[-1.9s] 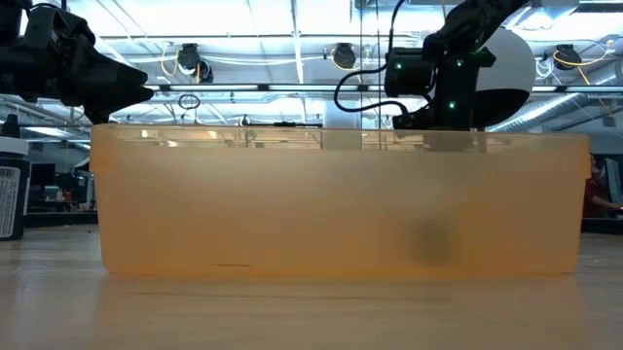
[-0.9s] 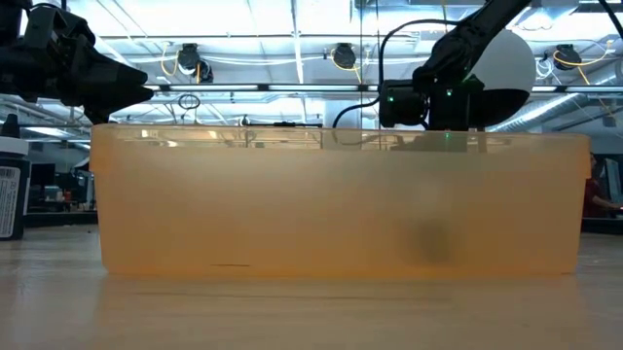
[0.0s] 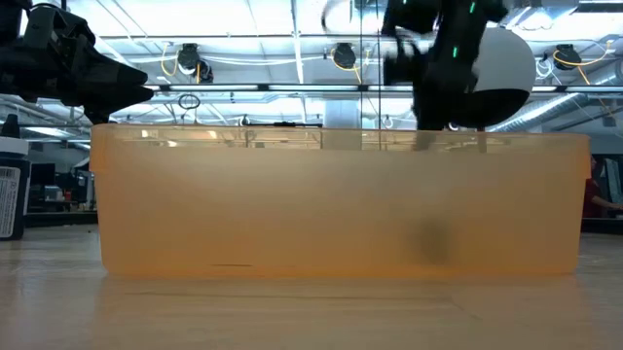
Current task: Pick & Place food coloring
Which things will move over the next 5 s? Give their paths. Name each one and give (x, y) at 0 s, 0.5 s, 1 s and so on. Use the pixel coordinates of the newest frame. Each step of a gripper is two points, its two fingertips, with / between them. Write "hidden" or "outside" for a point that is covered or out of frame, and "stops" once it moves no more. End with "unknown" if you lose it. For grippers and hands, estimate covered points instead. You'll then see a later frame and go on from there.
green food coloring bottle: (422, 148) (411, 111) hidden hidden hidden (401, 234) stops
robot's right gripper: (415, 151)/(415, 152) (396, 126)/(392, 127) (379, 191)/(375, 190) (370, 188)/(366, 189) (375, 197)/(371, 197) (398, 224)/(391, 223) (383, 182)/(369, 185) (388, 105)/(386, 105) (406, 178)/(406, 175) (410, 190)/(409, 191) (413, 185)/(401, 183)

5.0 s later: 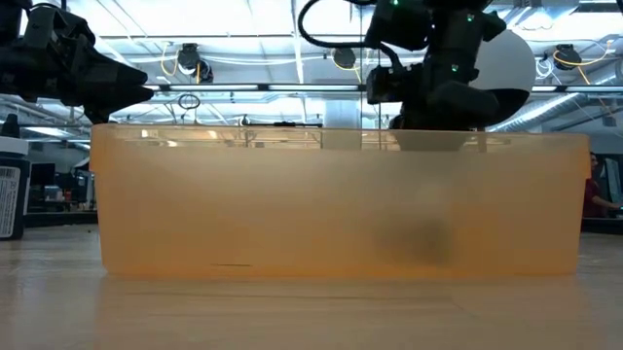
robot's right gripper: (413, 185)/(401, 183) (420, 220)/(407, 215) (420, 222)/(408, 219) (414, 215)/(411, 214) (415, 116)/(415, 116) (420, 137)/(419, 137) (406, 163)/(405, 165) (407, 205)/(403, 203) (407, 218)/(403, 215) (405, 216)/(404, 216) (398, 172)/(397, 172)

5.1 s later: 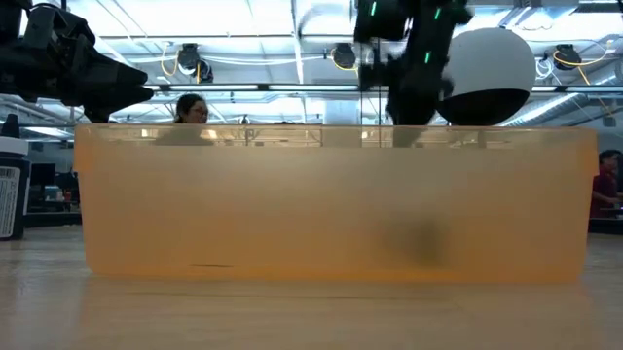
blue food coloring bottle: hidden (434, 125) hidden (477, 241) (483, 242) stops
robot's right gripper: (396, 154)/(395, 155) (437, 122)/(431, 124) (466, 203)/(456, 203) (479, 210)/(451, 209) (463, 138)/(440, 150) (376, 118)/(371, 118) (371, 173)/(371, 171) (375, 205)/(373, 202) (374, 209)/(373, 205) (376, 215)/(375, 211) (374, 215)/(373, 210)

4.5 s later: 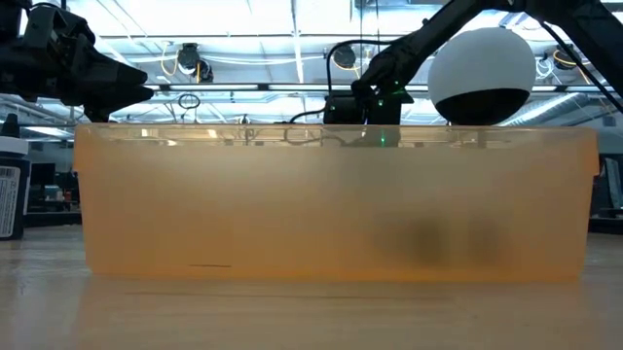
robot's right gripper: (376, 215)/(375, 211) (374, 215)/(373, 210) (374, 213)/(374, 212) (370, 185)/(370, 184) (385, 121)/(381, 122) (417, 169)/(412, 169) (435, 212)/(429, 211) (447, 212)/(426, 208) (386, 143)/(371, 139) (369, 173)/(365, 170) (363, 196)/(359, 191)

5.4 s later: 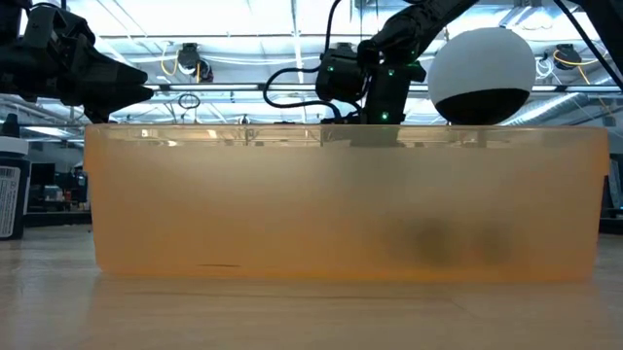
robot's right gripper: (361, 206)/(358, 202) (359, 206)/(358, 202) (364, 222)/(362, 218) (364, 221)/(362, 218) (361, 206)/(360, 204) (375, 116)/(372, 117) (407, 167)/(403, 167) (419, 209)/(414, 208) (424, 213)/(409, 208) (398, 157)/(387, 158) (335, 61)/(335, 67)

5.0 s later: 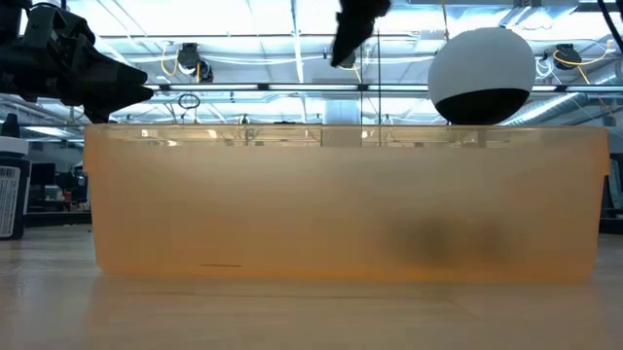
robot's right gripper: (335, 61)/(335, 67) (334, 158)/(335, 159) (342, 199)/(342, 197) (343, 221)/(342, 219) (342, 220)/(341, 219) (334, 217)/(333, 217) (330, 129)/(328, 130) (360, 155)/(356, 156) (382, 193)/(377, 193) (375, 188)/(362, 190) (339, 121)/(335, 123)

